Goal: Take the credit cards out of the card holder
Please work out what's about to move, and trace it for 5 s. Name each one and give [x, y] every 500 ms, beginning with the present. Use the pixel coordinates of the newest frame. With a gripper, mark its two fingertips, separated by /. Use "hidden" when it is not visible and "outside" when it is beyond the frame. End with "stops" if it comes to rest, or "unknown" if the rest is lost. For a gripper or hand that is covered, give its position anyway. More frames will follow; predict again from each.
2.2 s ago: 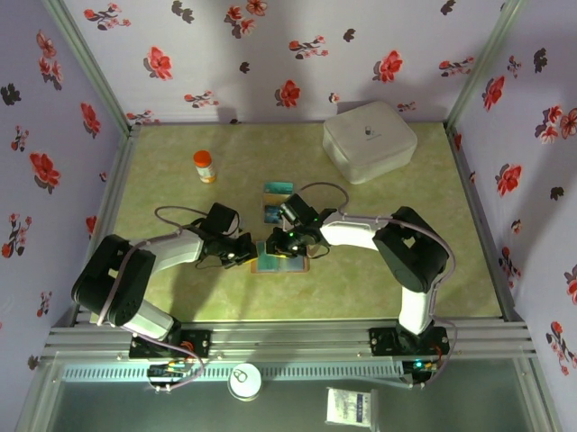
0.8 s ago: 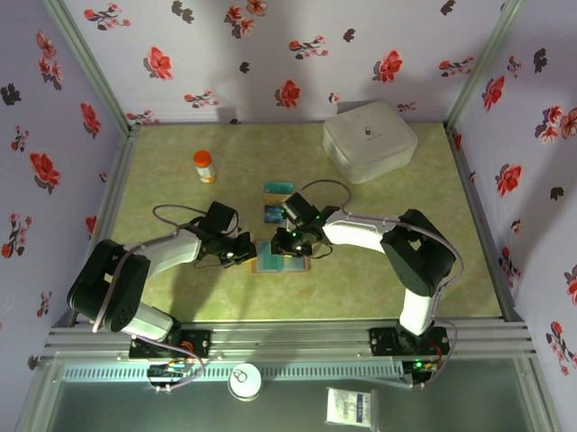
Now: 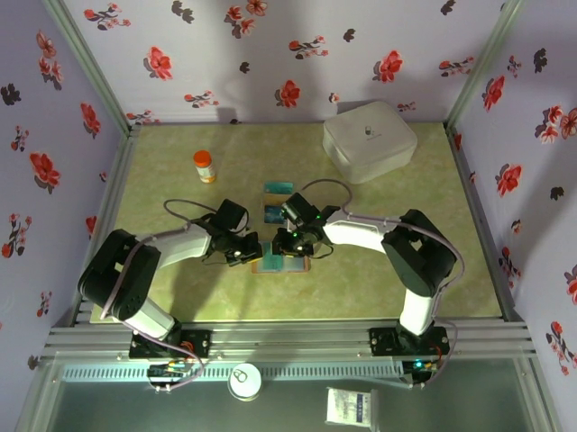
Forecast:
teal credit card: [272, 256] [272, 256] [272, 255] [274, 254] [281, 251] [288, 242] [298, 239] [297, 228] [290, 211] [284, 193] [281, 186]
robot's left gripper: [261, 257]/[261, 257] [261, 257]/[261, 257] [262, 257]/[262, 257] [262, 257]/[262, 257] [261, 257]/[261, 257] [263, 242]/[263, 242] [263, 240]/[263, 240] [263, 236]/[263, 236] [256, 239]/[256, 239] [248, 245]/[248, 245] [245, 241]/[245, 241]
robot's right gripper: [276, 253]/[283, 254] [275, 254]/[282, 255] [275, 255]/[279, 255] [278, 253]/[280, 253] [283, 249]/[284, 249] [292, 241]/[292, 241] [303, 237]/[303, 237] [310, 229]/[310, 229] [303, 214]/[303, 214] [287, 193]/[287, 193] [285, 184]/[285, 184]

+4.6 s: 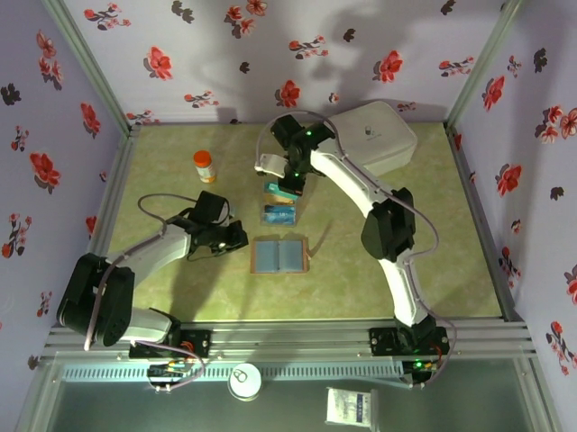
robot's left gripper: [246, 243]/[246, 243] [245, 241]/[245, 241] [244, 242]/[244, 242] [245, 243]/[245, 243] [250, 241]/[250, 241] [251, 253]/[251, 253] [251, 259]/[251, 259] [251, 260]/[251, 260] [251, 260]/[251, 260] [251, 260]/[251, 260] [236, 244]/[248, 241]
robot's right gripper: [286, 190]/[286, 190] [285, 183]/[285, 183] [281, 182]/[281, 182] [283, 182]/[285, 175] [288, 192]/[293, 189] [268, 236]/[275, 235] [263, 245]/[271, 246] [258, 257]/[265, 257] [268, 260]/[276, 260] [273, 259]/[281, 259] [293, 232]/[312, 231]

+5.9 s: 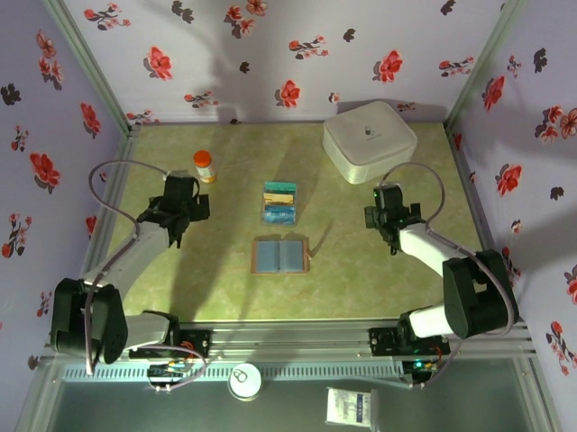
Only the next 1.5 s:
robot's left gripper: [164, 204]/[198, 202] [153, 209]/[185, 206] [159, 202]/[191, 199] [163, 200]/[194, 199]
robot's right gripper: [378, 213]/[410, 210] [388, 199]/[419, 203] stops

